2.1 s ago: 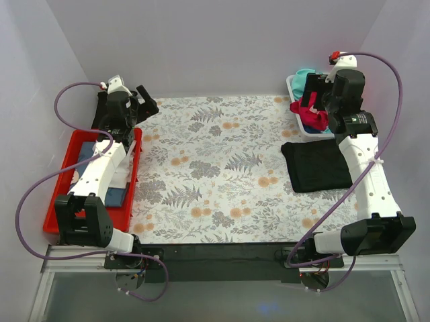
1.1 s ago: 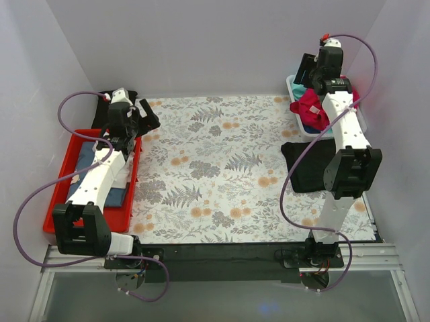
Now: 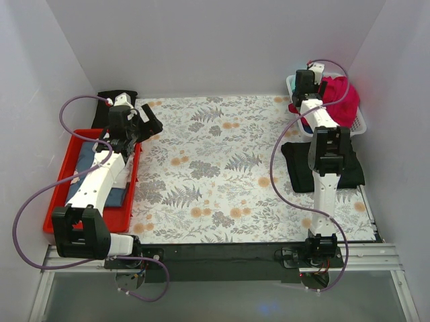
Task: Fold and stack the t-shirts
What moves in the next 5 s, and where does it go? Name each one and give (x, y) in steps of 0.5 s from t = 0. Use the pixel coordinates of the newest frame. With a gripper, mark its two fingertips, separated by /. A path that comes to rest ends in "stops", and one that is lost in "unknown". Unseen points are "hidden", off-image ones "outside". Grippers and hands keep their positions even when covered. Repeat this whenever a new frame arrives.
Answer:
red t-shirt: (327, 106) (327, 106) (327, 105) (327, 103) (325, 101) (301, 102) (196, 150) (189, 189) (221, 178) (232, 174) (241, 167)
robot's left gripper: (152, 137)/(160, 118) (153, 138)/(160, 118) (153, 137)/(161, 118) (151, 138)/(159, 118) (150, 137)/(158, 118) (151, 136)/(159, 116) (149, 131)/(156, 111) (145, 136)/(152, 116) (153, 148)/(159, 129) (169, 158)/(178, 140) (172, 163)/(182, 146)
robot's right gripper: (306, 94)/(322, 98) (324, 98)/(336, 102) (325, 103)/(325, 103) (312, 75)/(312, 75) (297, 79)/(297, 79) (276, 52)/(276, 52) (209, 55)/(209, 55) (246, 108)/(246, 108) (287, 117)/(287, 117) (301, 102)/(301, 102) (285, 117)/(306, 118)

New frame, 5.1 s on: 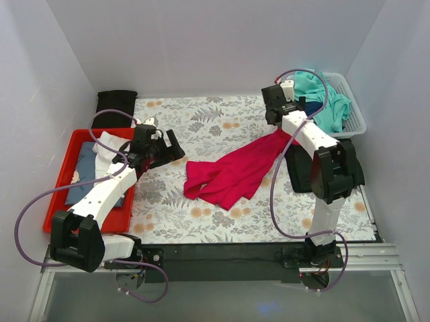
robot's left gripper: (173, 164)/(183, 147) (172, 170)/(182, 153) (173, 167)/(181, 151) (172, 168)/(180, 151) (169, 169)/(177, 151) (168, 171)/(176, 154) stops
robot's right gripper: (281, 119)/(302, 119) (224, 139)/(234, 135) (204, 182)/(212, 176) (197, 198)/(206, 192) (193, 194)/(202, 188) (192, 195)/(201, 189) (190, 196)/(200, 190) (193, 198)/(203, 193) (193, 196)/(203, 192) (197, 193)/(205, 190) (203, 191)/(203, 191)

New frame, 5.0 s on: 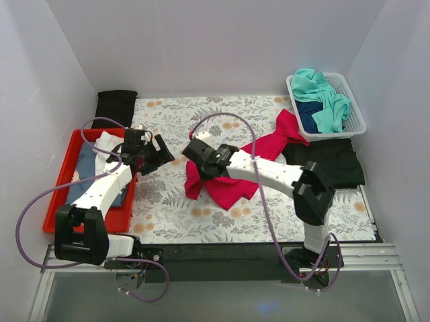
red t-shirt: (244, 164) (248, 157) (253, 147) (255, 145) (255, 145) (255, 144) (256, 144) (254, 143) (251, 136) (250, 126) (249, 115)
robot's left gripper: (165, 171)/(173, 153) (166, 172)/(174, 154) (181, 180)/(191, 166) (191, 196)/(201, 186) (195, 194)/(202, 185) (198, 193)/(204, 185) (199, 194)/(202, 190) (196, 184)/(196, 184) (161, 107)/(161, 107) (126, 65)/(126, 65) (83, 64)/(83, 64)
robot's right gripper: (208, 173)/(208, 173) (260, 97)/(260, 97) (302, 69)/(302, 69) (306, 63)/(306, 63) (302, 63)/(302, 63) (302, 63)/(302, 63) (304, 64)/(304, 64) (305, 66)/(305, 66) (324, 46)/(324, 46) (361, 22)/(361, 22) outside

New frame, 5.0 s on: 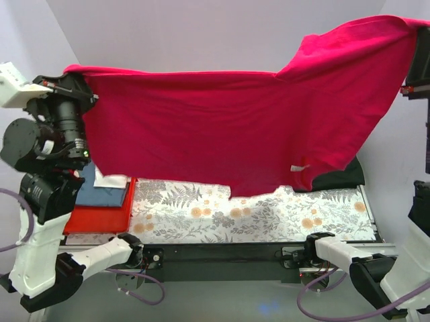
red t-shirt: (249, 114) (242, 87) (238, 58) (244, 104) (242, 148) (231, 163) (225, 117) (234, 103) (252, 121) (249, 123) (252, 104)
robot's left gripper: (86, 63)/(86, 63) (147, 68)/(147, 68) (123, 43)/(123, 43) (96, 46)/(96, 46) (147, 115)/(147, 115) (160, 120)/(160, 120) (155, 82)/(155, 82) (129, 71)/(129, 71) (125, 87)/(125, 87) (163, 97)/(163, 97) (151, 88)/(151, 88)
robot's right gripper: (428, 17)/(428, 17) (306, 32)/(306, 32) (342, 7)/(342, 7) outside (302, 58)/(302, 58) (282, 84)/(282, 84) (286, 64)/(286, 64) (323, 11)/(323, 11) (384, 2)/(384, 2) (328, 10)/(328, 10) (344, 10)/(344, 10)

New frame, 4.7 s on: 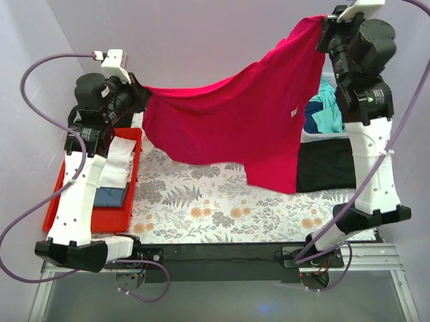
red t-shirt: (242, 116) (258, 96) (255, 146) (235, 181) (226, 151) (223, 144) (222, 148) stops
red tray of folded shirts: (93, 181) (93, 181) (93, 181) (93, 181) (93, 181) (93, 181) (93, 181) (93, 181) (93, 182) (90, 191) (90, 191)
robot's left gripper: (157, 93)/(157, 93) (139, 91)/(139, 91) (142, 98)/(142, 98) (157, 139)/(157, 139) (160, 100)/(160, 100) (160, 96)/(160, 96) (166, 120)/(166, 120) (162, 100)/(163, 95) (161, 130)/(166, 114) (160, 143)/(166, 126) (160, 157)/(166, 139)
robot's right gripper: (328, 16)/(328, 16) (404, 13)/(404, 13) (373, 18)/(373, 18) (284, 98)/(284, 98) (292, 59)/(292, 59) (291, 67)/(291, 67) (291, 80)/(291, 80) (286, 68)/(292, 70) (278, 90)/(289, 92) (244, 142)/(254, 141) (248, 152)/(257, 151)

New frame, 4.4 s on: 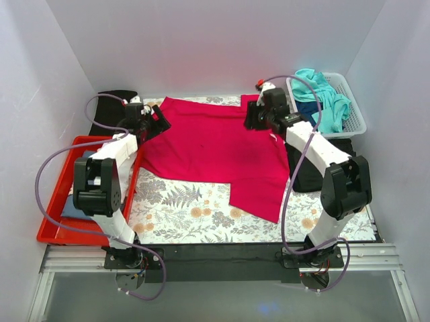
red t-shirt: (220, 147) (220, 147) (220, 147) (221, 149) (226, 153) (228, 156) stops
robot's left gripper: (161, 137)/(168, 120) (162, 146)/(169, 129) (155, 162)/(161, 144) (148, 153)/(152, 135) (143, 146)/(146, 128) (145, 155)/(147, 143) (156, 182)/(157, 174) (152, 188)/(154, 181) (154, 189)/(155, 184) (155, 192)/(157, 185) (156, 189)/(156, 189)
robot's right gripper: (246, 122)/(256, 122) (248, 150)/(257, 150) (249, 163)/(257, 162) (256, 184)/(264, 184) (280, 190)/(287, 191) (272, 167)/(279, 168) (265, 165)/(272, 165) stops

